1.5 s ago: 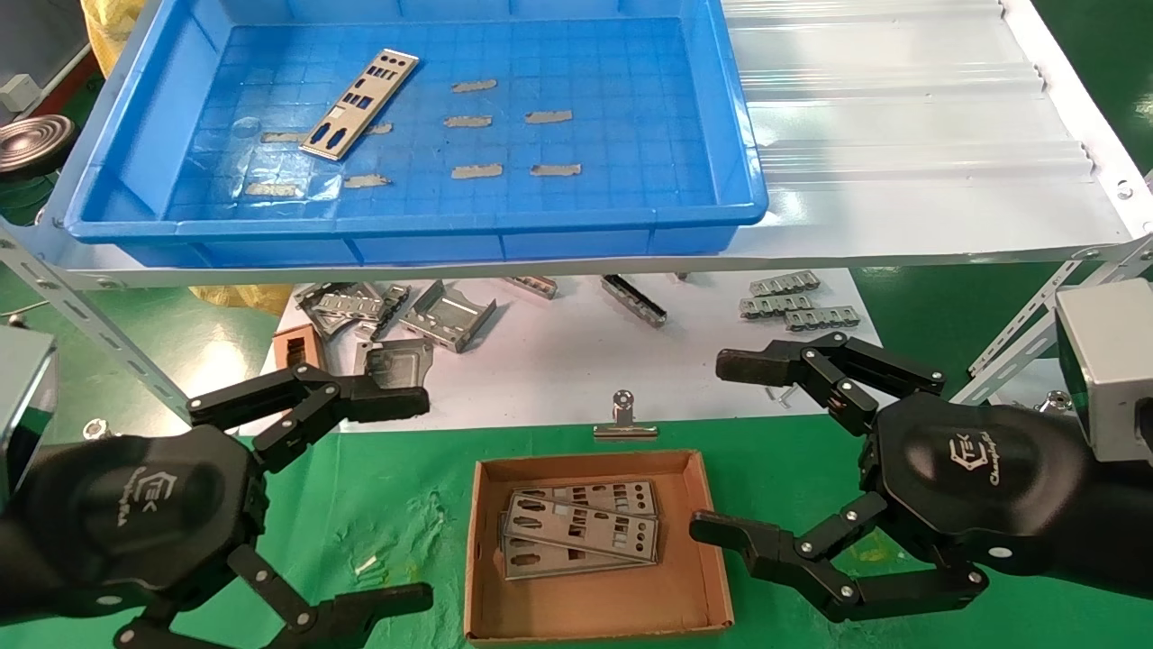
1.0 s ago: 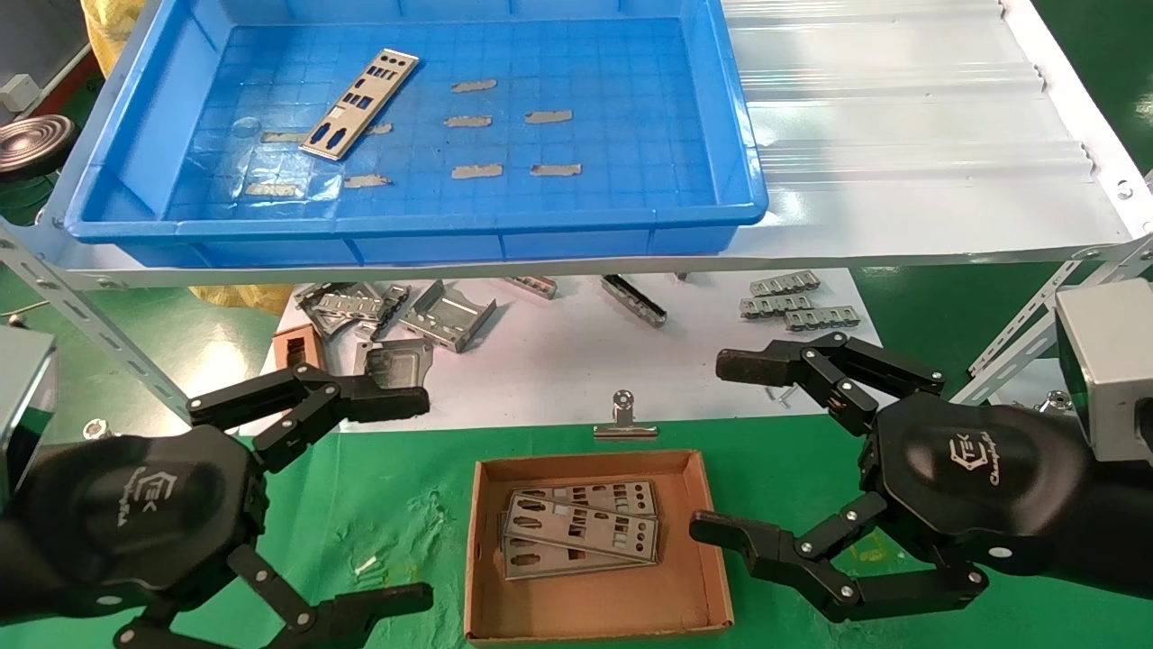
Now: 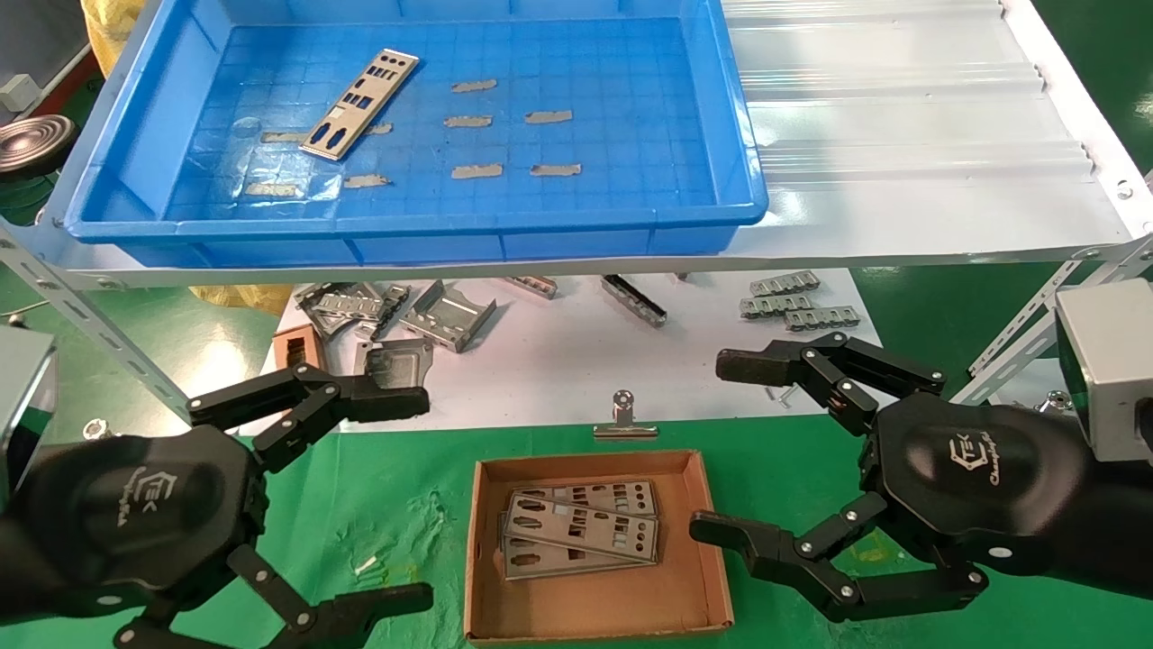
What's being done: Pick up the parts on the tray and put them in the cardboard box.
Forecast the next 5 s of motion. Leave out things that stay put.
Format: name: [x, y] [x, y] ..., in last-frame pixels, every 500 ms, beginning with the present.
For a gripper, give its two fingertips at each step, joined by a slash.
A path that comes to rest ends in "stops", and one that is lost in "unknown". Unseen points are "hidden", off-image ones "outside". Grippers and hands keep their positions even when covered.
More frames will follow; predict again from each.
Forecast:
left gripper: [427, 400]/[431, 595] [427, 400]/[431, 595] [427, 400]/[431, 595] [427, 400]/[431, 595] [427, 400]/[431, 595] [427, 400]/[431, 595] [427, 400]/[431, 595] [427, 400]/[431, 595] [427, 400]/[431, 595] [419, 354]/[431, 539] [415, 279]/[425, 429]
right gripper: [717, 364]/[692, 525] [711, 367]/[687, 517] [706, 371]/[682, 510] [706, 371]/[682, 511] [707, 370]/[684, 514] [708, 369]/[685, 516] [710, 368]/[685, 517] [701, 375]/[677, 503] [682, 402]/[669, 464] [677, 418]/[672, 444] [676, 421]/[673, 439]

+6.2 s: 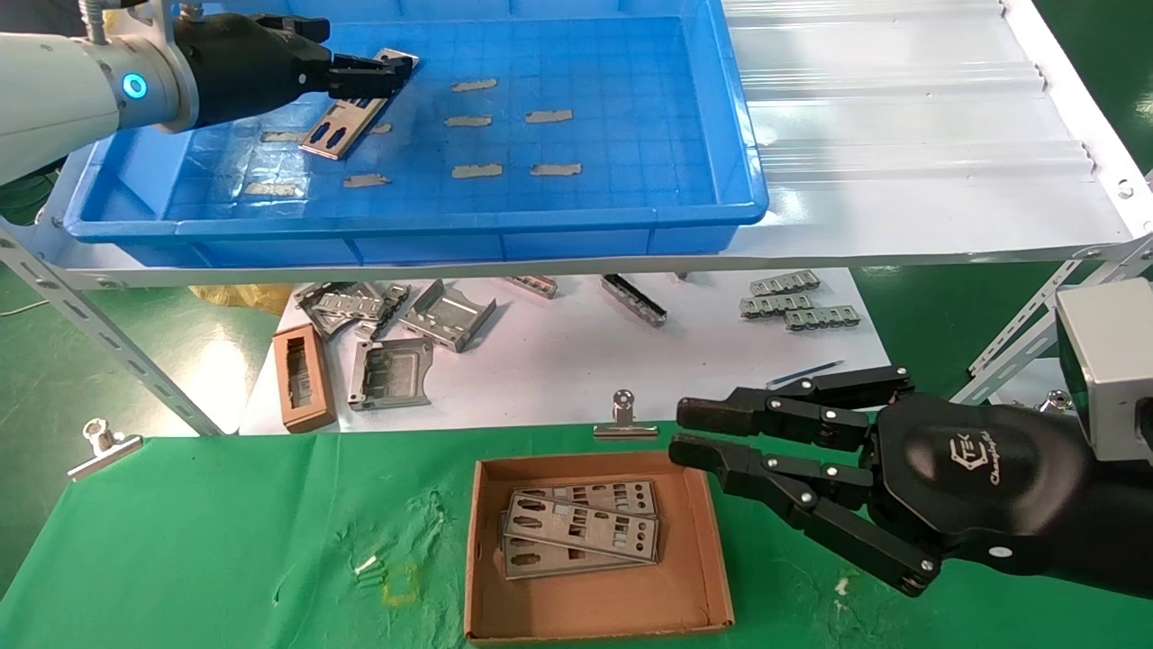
perforated metal plate: [360, 105] [360, 105] [357, 104] [356, 73] [378, 43] [472, 198] [541, 488] [592, 520] [589, 510] stops
left gripper: [413, 63]/[402, 81] [416, 81]/[405, 96] [407, 75]/[395, 93] [398, 44]/[385, 59] [417, 11]/[410, 26] [525, 129]/[538, 187] [607, 434]/[603, 517] [641, 490]/[642, 542] [636, 476]/[638, 531] [617, 446]/[629, 525] [598, 417]/[620, 520]
right gripper: [677, 413]/[670, 449] [694, 382]/[672, 489] [709, 369]/[686, 515] [717, 364]/[692, 525] stops

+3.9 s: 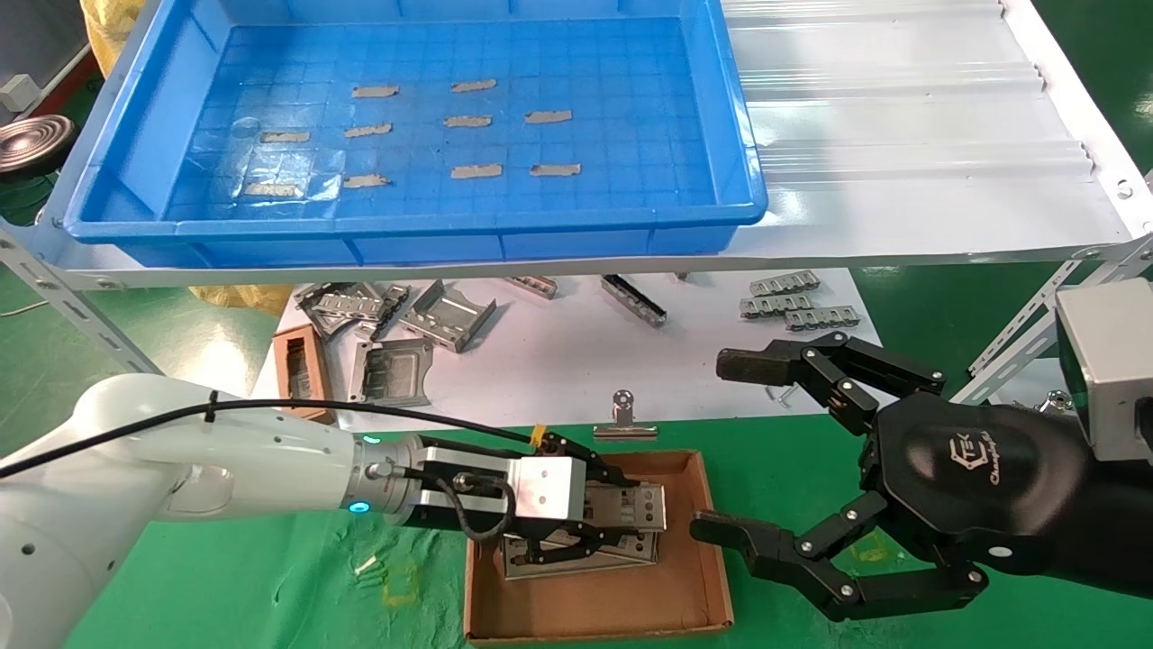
left gripper: [640, 481]/[640, 532] [621, 452]/[631, 526] [602, 423]/[622, 521] [571, 402]/[595, 522] [522, 393]/[540, 533] [473, 384]/[486, 545] [440, 383]/[450, 561] [433, 395]/[439, 583] [427, 404]/[431, 600] stops

